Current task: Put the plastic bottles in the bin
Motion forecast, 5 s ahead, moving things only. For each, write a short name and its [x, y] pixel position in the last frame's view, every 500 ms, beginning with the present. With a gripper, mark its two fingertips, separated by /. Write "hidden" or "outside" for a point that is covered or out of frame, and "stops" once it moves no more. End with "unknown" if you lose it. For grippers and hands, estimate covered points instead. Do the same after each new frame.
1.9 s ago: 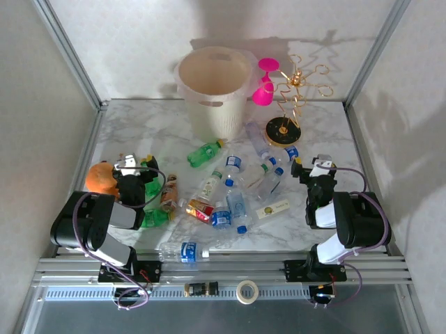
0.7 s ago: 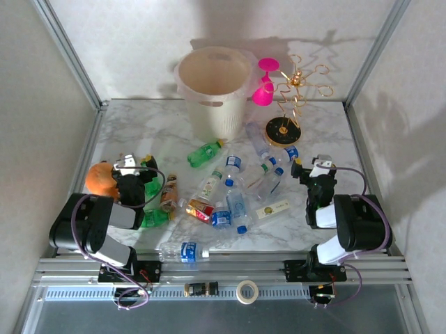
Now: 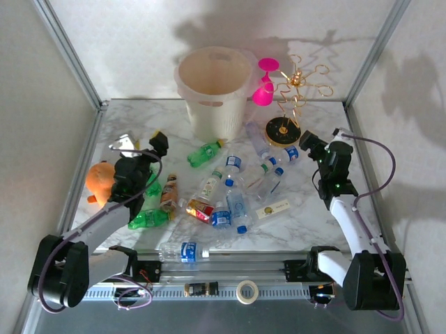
clear bottle with blue label: [284, 156] [285, 156] [286, 156] [287, 156] [291, 146] [290, 141] [267, 113] [233, 67] [222, 71] hidden hidden
robot's left gripper: [138, 138]/[158, 131] [165, 148]/[182, 141] [156, 159]/[173, 151] [152, 160]/[169, 151] [152, 160]/[170, 150] [151, 159]/[168, 148] [147, 159]/[161, 147] [138, 164]/[153, 151] [131, 167]/[148, 154] [131, 169]/[148, 155] [131, 181]/[148, 166]
robot's right gripper: [309, 133]/[330, 145] [291, 144]/[306, 158] [287, 143]/[298, 158] [289, 143]/[297, 155] [294, 139]/[300, 148] [303, 127]/[311, 134] [262, 109]/[272, 111] [229, 54]/[240, 54] [218, 62]/[229, 63] [214, 59]/[237, 59] [239, 89]/[264, 89]

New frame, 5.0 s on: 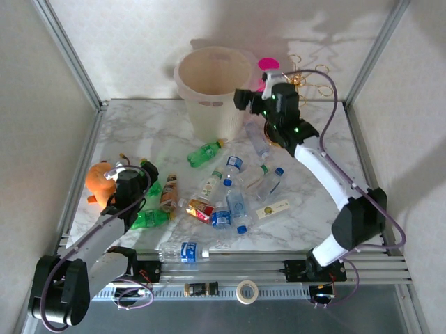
green bottle with yellow cap: [151, 178] [151, 178] [152, 178] [154, 177] [155, 162] [154, 140] [157, 110] [192, 68] [212, 61] hidden hidden
robot's left gripper: [130, 182]/[148, 166] [132, 181]/[150, 166] [139, 181]/[156, 168] [143, 177]/[158, 167] [146, 175]/[158, 168] [143, 158]/[155, 151] [150, 107]/[160, 101] [188, 53]/[199, 48] [209, 63]/[220, 59] [210, 64]/[227, 59] [206, 57]/[228, 51]
robot's right gripper: [239, 90]/[265, 91] [259, 125]/[284, 126] [259, 135]/[283, 138] [258, 138]/[281, 141] [259, 137]/[283, 141] [257, 142]/[280, 144] [250, 149]/[271, 150] [248, 155]/[267, 155] [250, 158]/[269, 158] [252, 159]/[272, 159] [253, 159]/[274, 160]

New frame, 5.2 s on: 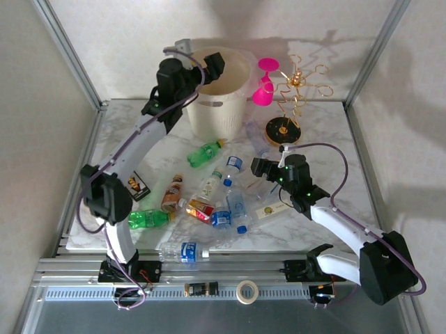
clear bottle with blue cap and red-blue label: [269, 184] [269, 184] [269, 184] [268, 184] [267, 184] [267, 184] [267, 184] [268, 180] [267, 166] [262, 154] [258, 154]
robot's left gripper: [198, 61]/[220, 55] [182, 112]/[202, 108] [183, 154]/[200, 148] [184, 157]/[200, 150] [184, 158]/[200, 151] [185, 159]/[202, 152] [186, 159]/[202, 152] [188, 157]/[204, 150] [204, 157]/[221, 154] [232, 163]/[247, 166] [245, 166]/[259, 169]
robot's right gripper: [255, 160]/[276, 163] [261, 162]/[282, 169] [262, 169]/[284, 177] [262, 170]/[281, 180] [262, 169]/[278, 179] [265, 168]/[281, 178] [264, 173]/[279, 183] [264, 173]/[276, 180] [264, 153]/[276, 159] [255, 144]/[266, 148] [252, 142]/[262, 146]

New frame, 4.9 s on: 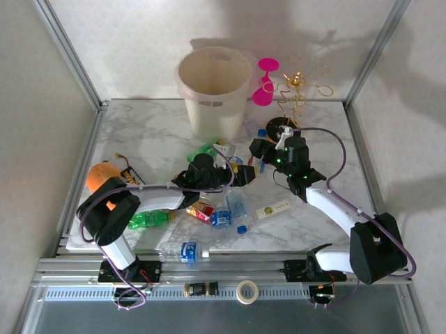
clear bottle with blue cap and red-blue label: [259, 153] [257, 157] [258, 155] [242, 139] [227, 92] [222, 57] [217, 57] hidden hidden hidden hidden
robot's left gripper: [243, 167]/[257, 170] [252, 168]/[262, 170] [255, 167]/[261, 168] [238, 157]/[246, 158] [223, 101]/[233, 103] [222, 70]/[233, 70] [213, 71]/[226, 70] [210, 70]/[231, 68] [207, 66]/[233, 68] [187, 127]/[208, 127] [196, 155]/[214, 153]
robot's right gripper: [252, 142]/[262, 146] [251, 146]/[260, 150] [250, 145]/[261, 148] [260, 140]/[278, 148] [266, 147]/[284, 157] [267, 151]/[286, 160] [269, 152]/[288, 161] [269, 154]/[288, 162] [267, 155]/[287, 164] [272, 165]/[291, 177] [274, 188]/[292, 205]

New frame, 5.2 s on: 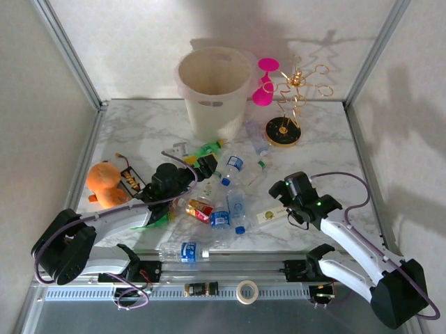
clear bottle with cream label: [274, 213] [274, 217] [274, 221] [274, 211] [268, 172] [249, 98] [231, 53] hidden hidden hidden hidden
robot's left gripper: [196, 157]/[214, 155] [195, 157]/[213, 154] [196, 158]/[213, 154] [196, 159]/[213, 155] [180, 151]/[196, 144] [168, 157]/[185, 149] [162, 160]/[179, 153] [157, 165]/[175, 157] [155, 166]/[172, 157] [147, 176]/[164, 163] [138, 193]/[154, 174]
robot's right gripper: [275, 192]/[293, 209] [275, 200]/[292, 218] [275, 208]/[290, 226] [280, 213]/[289, 225] [269, 159]/[279, 166] [243, 86]/[254, 89] [226, 38]/[238, 39] [213, 59]/[224, 59] [209, 55]/[230, 52] [219, 82]/[241, 76] [230, 127]/[252, 124]

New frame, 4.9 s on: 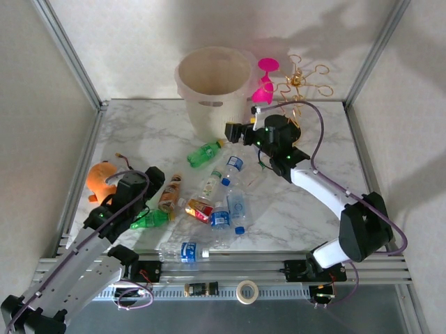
green bottle with yellow cap: [148, 219] [148, 219] [148, 220] [148, 222] [143, 201] [142, 142] [170, 81] [205, 52] [222, 70] [223, 86] hidden
robot's left gripper: [140, 191]/[156, 172] [132, 217]/[148, 194] [140, 233]/[146, 208] [143, 232]/[146, 216] [140, 217]/[141, 203] [125, 143]/[131, 131] [160, 78]/[171, 70] [205, 39]/[219, 35] [216, 66]/[229, 65] [213, 65]/[235, 64] [204, 88]/[232, 92]
robot's right gripper: [228, 124]/[250, 121] [242, 130]/[266, 130] [242, 139]/[265, 138] [243, 143]/[266, 142] [242, 143]/[265, 142] [241, 147]/[264, 146] [240, 157]/[261, 156] [245, 163]/[266, 162] [251, 166]/[272, 166] [252, 167]/[272, 167] [250, 171]/[269, 171]

